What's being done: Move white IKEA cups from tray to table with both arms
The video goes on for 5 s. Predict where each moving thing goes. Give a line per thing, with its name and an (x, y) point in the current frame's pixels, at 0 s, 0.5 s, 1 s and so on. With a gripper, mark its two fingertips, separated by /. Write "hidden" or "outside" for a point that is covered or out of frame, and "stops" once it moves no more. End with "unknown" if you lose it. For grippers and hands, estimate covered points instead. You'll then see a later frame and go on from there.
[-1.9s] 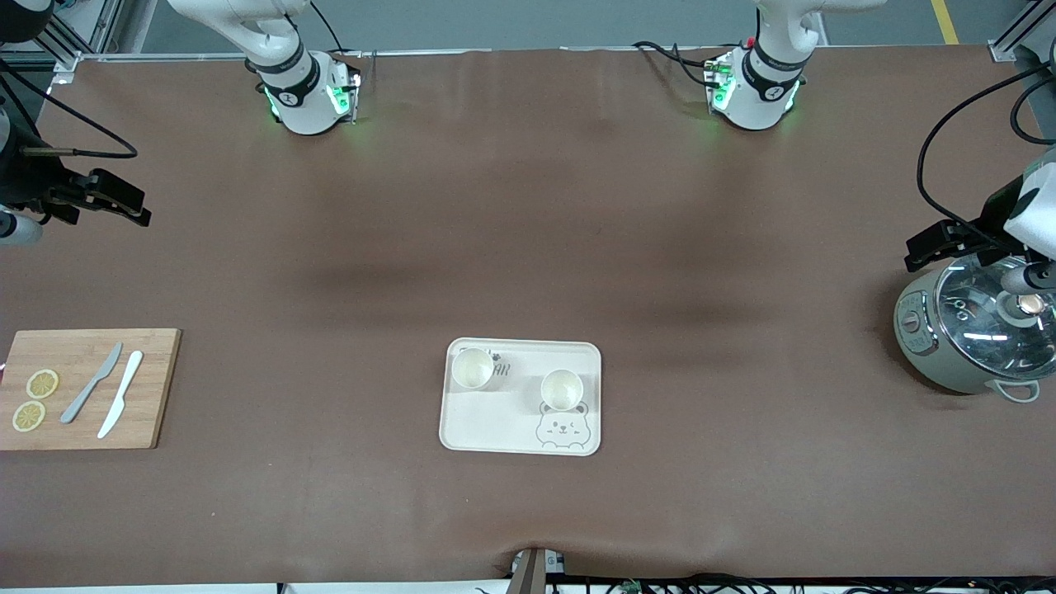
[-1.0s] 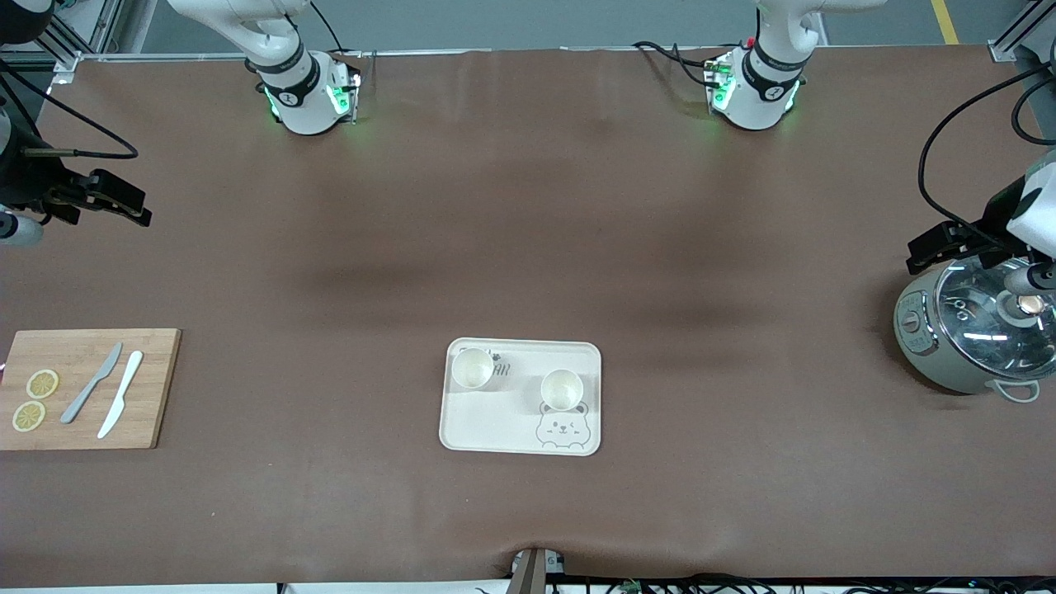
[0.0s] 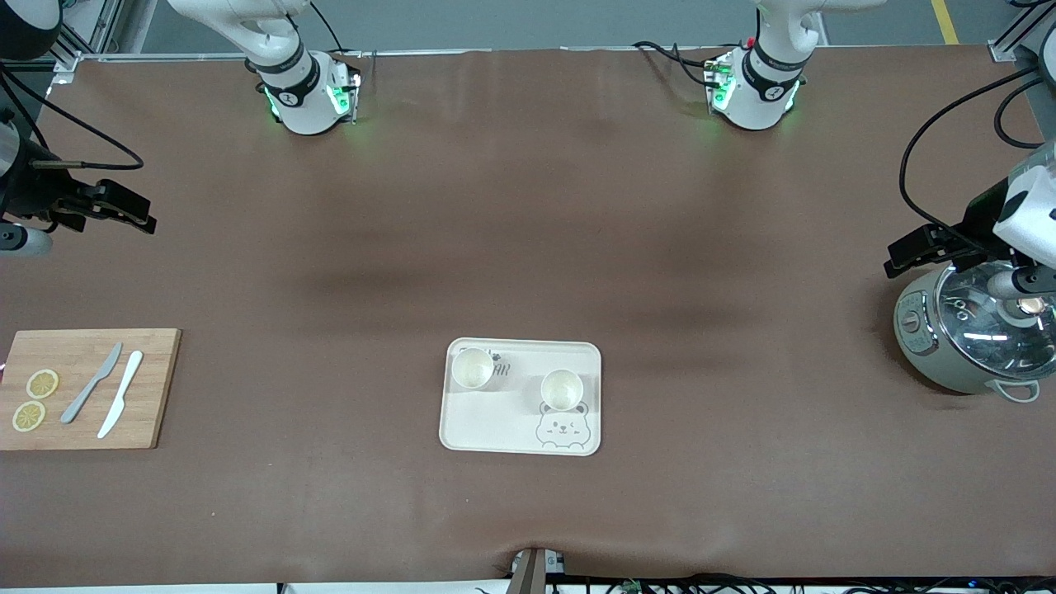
robot's left gripper: (889, 273)/(951, 268) (823, 279)/(884, 269) (742, 328)/(802, 315) (654, 381)/(709, 371) (591, 385)/(643, 377) (578, 393)/(626, 386) (569, 396)/(616, 389) (557, 394)/(603, 389) (560, 400)/(605, 394) stops
robot's right gripper: (87, 226)/(152, 228) (87, 226)/(152, 228) (87, 226)/(151, 228) (87, 226)/(152, 228) (87, 226)/(152, 228) (87, 226)/(152, 228) (89, 228)/(153, 229) (93, 231)/(157, 233) (104, 240)/(166, 242) (105, 244)/(167, 246) (117, 253)/(177, 256)

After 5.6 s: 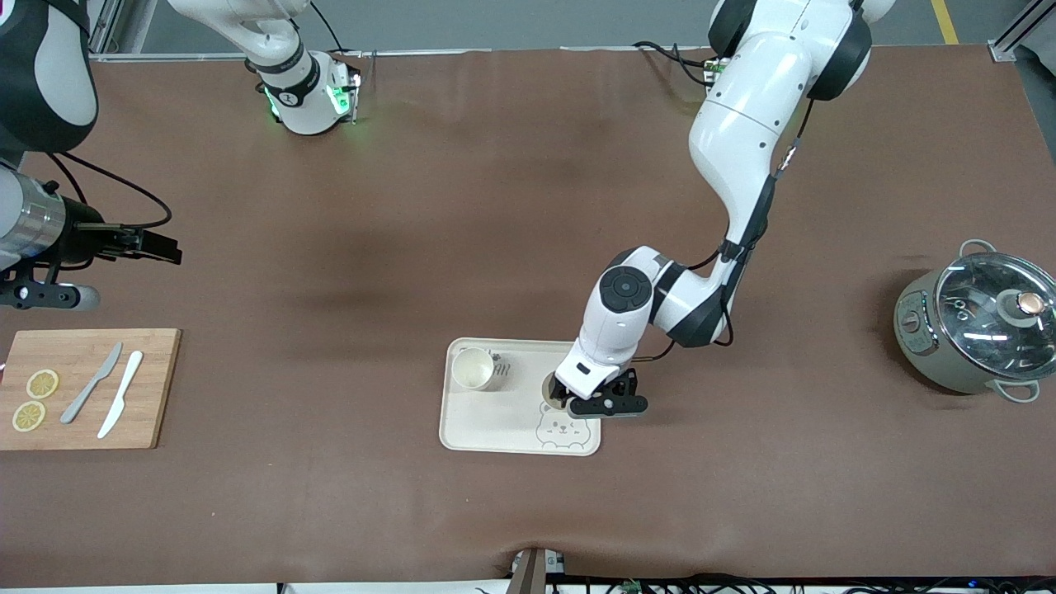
white cup: (563, 389) (563, 390) (563, 396) (566, 403) (557, 401) (557, 398) (570, 393) (588, 379) (653, 356) (729, 340) (784, 344)
robot's left gripper: (563, 403)/(608, 401) (562, 403)/(607, 401) (571, 405)/(596, 404) (577, 407)/(586, 406) (568, 403)/(571, 403) (568, 402)/(571, 402) (588, 395)/(590, 395) (605, 377)/(608, 376) (672, 353)/(674, 353) (749, 344)/(752, 344) (804, 347)/(807, 346)
robot's right gripper: (118, 254)/(178, 258) (121, 253)/(179, 259) (136, 261)/(193, 266) (160, 272)/(212, 277) (176, 274)/(227, 285) (206, 284)/(253, 301) (243, 297)/(288, 317) (273, 306)/(315, 330) (291, 313)/(332, 338) (316, 329)/(355, 354) (338, 345)/(375, 372)

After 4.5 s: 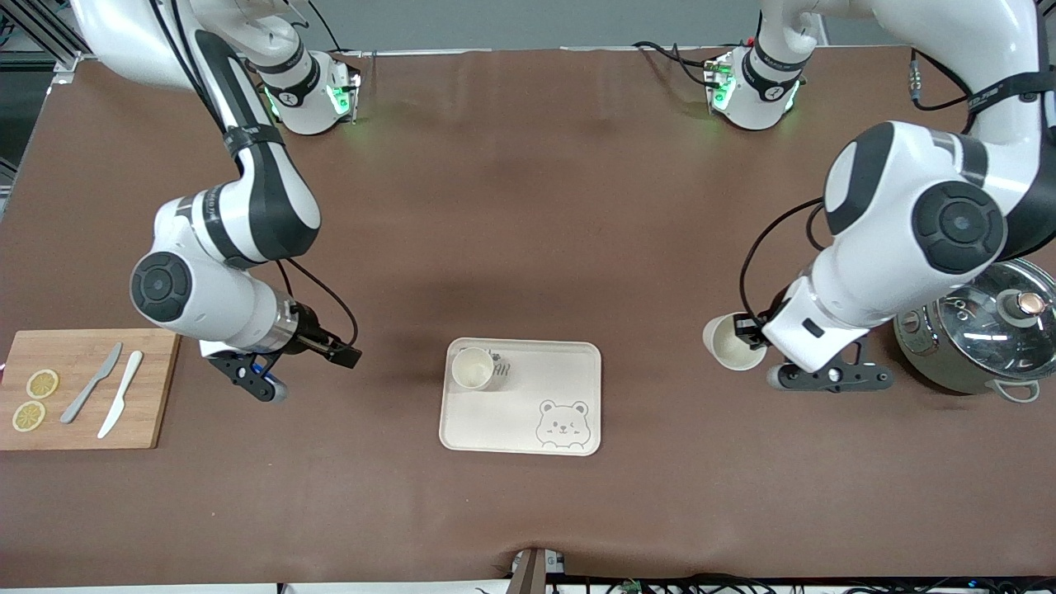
white cup: (733, 340) (787, 344) (797, 351) (800, 357) (797, 364) (781, 372) (766, 380) (764, 382) (763, 384) (764, 387) (767, 391)
robot's left gripper: (751, 344)/(754, 344) (807, 347)/(810, 347) (827, 363)/(830, 362) (810, 366)/(813, 366) (815, 368)/(817, 367) (794, 376)/(797, 376) (781, 385)/(783, 384) (778, 388)/(780, 387) (778, 388)/(780, 388) (776, 389)/(786, 389) (767, 392)/(807, 389)
robot's right gripper: (317, 329)/(356, 355) (339, 346)/(375, 373) (370, 342)/(403, 372) (390, 338)/(421, 371) (419, 329)/(447, 363) (436, 328)/(461, 363) (447, 328)/(472, 364) (453, 332)/(472, 360) (463, 345)/(467, 350) (466, 350)/(467, 351) (468, 358)/(469, 359)

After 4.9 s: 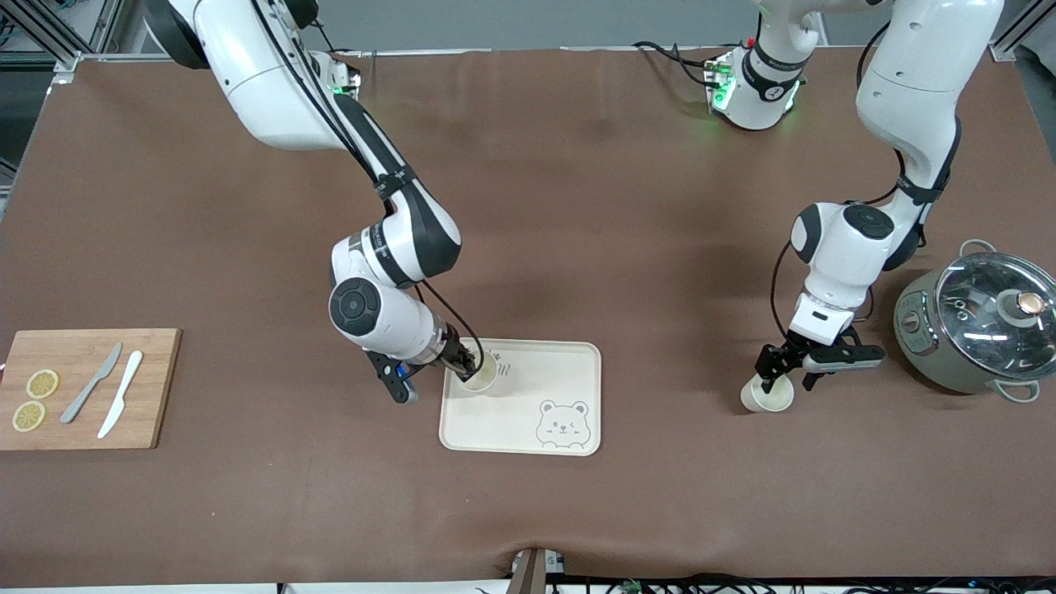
white cup: (477, 370) (470, 374) (429, 366) (378, 358) (347, 353) (311, 350) (275, 348) (244, 345) (231, 342) stops
robot's left gripper: (767, 392)/(804, 389) (778, 397)/(823, 393) (812, 376)/(865, 370) (863, 332)/(927, 325) (874, 296)/(940, 289) (845, 290)/(910, 282) stops
robot's right gripper: (469, 357)/(469, 358) (461, 362)/(462, 363) (420, 355)/(421, 356) (365, 349)/(366, 350) (330, 344)/(332, 344) (294, 344)/(295, 344) (257, 344)/(258, 345) (224, 344)/(225, 345) (210, 338)/(211, 338) (205, 337)/(223, 338) (190, 333)/(231, 333)

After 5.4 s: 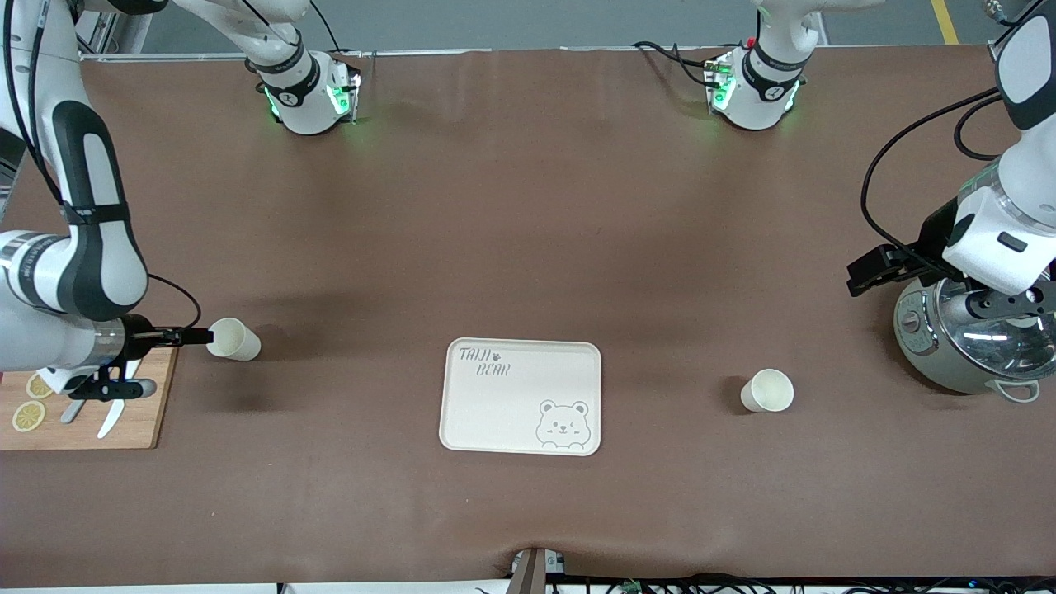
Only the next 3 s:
robot's right gripper: (166, 338)/(210, 337) (151, 333)/(198, 329) (134, 324)/(185, 317) (103, 292)/(161, 289) (76, 252)/(139, 251) (61, 217)/(127, 217) (54, 199)/(121, 200)

